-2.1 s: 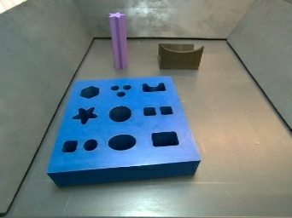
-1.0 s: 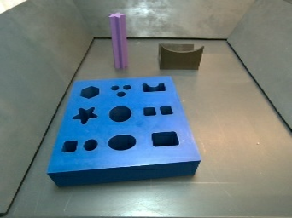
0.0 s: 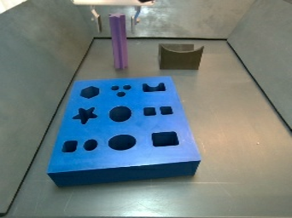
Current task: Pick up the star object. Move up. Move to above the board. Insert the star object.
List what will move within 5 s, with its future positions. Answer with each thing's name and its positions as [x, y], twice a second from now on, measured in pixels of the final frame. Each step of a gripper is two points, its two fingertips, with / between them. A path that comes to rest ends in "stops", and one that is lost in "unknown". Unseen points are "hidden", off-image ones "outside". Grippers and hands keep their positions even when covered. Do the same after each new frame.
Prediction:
purple star peg: [119, 41] [116, 41] [114, 41] [113, 41] [111, 39] [111, 30] [108, 20] [105, 8] [104, 2] [105, 1] [110, 1]
gripper: [133, 33]/[103, 32] [131, 39]/[102, 39] [121, 41]/[109, 41] [121, 41]/[108, 41] [118, 42]/[106, 42] [118, 31]/[105, 31] [116, 19]/[102, 19] [113, 5]/[98, 5] outside outside outside

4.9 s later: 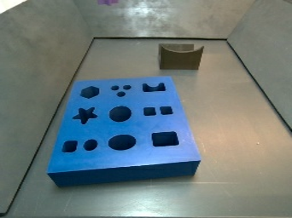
purple star peg: [107, 0] [122, 1] [140, 2] [131, 5] [96, 25] [78, 52] [75, 71] [73, 76] [69, 78] [70, 78] [72, 76]
gripper: outside outside outside outside [103, 18]/[72, 16] [98, 56]/[70, 54] [91, 75]/[66, 74] [89, 77]/[65, 77] [84, 81]/[61, 80] [85, 82]/[63, 79] [86, 81]/[66, 77]

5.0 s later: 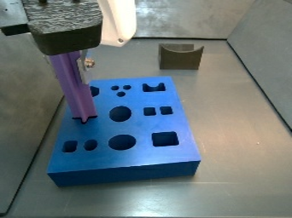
purple star peg: [72, 76] [70, 79] [75, 76] [69, 77] [70, 78] [69, 79] [75, 77] [73, 79] [68, 77] [60, 85] [62, 85]
blue board with shaped holes: [122, 126] [122, 126] [122, 126] [120, 127] [120, 127] [120, 127] [120, 127] [120, 127] [118, 127] [113, 131] [115, 130]
gripper: [86, 81]/[66, 77] [84, 82]/[64, 78] [89, 80]/[69, 77] [83, 81]/[63, 78] [83, 82]/[65, 77] [81, 84]/[63, 79] [87, 82]/[69, 77] [87, 83]/[67, 79] [82, 81]/[63, 78] [74, 88]/[54, 84] [76, 88]/[57, 83]

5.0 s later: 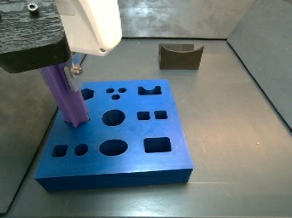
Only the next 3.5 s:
purple star peg: [62, 85] [67, 82] [78, 76] [80, 76] [82, 75] [73, 78] [63, 79] [59, 81]
blue board with shaped holes: [115, 130] [117, 128] [123, 122] [125, 122] [126, 120] [119, 118] [110, 117] [108, 119]
gripper: [76, 88]/[57, 83] [80, 85]/[60, 81] [92, 81]/[73, 78] [94, 80]/[75, 77] [96, 80]/[78, 77] [88, 86]/[70, 84] [78, 88]/[62, 86] [74, 90]/[58, 88]

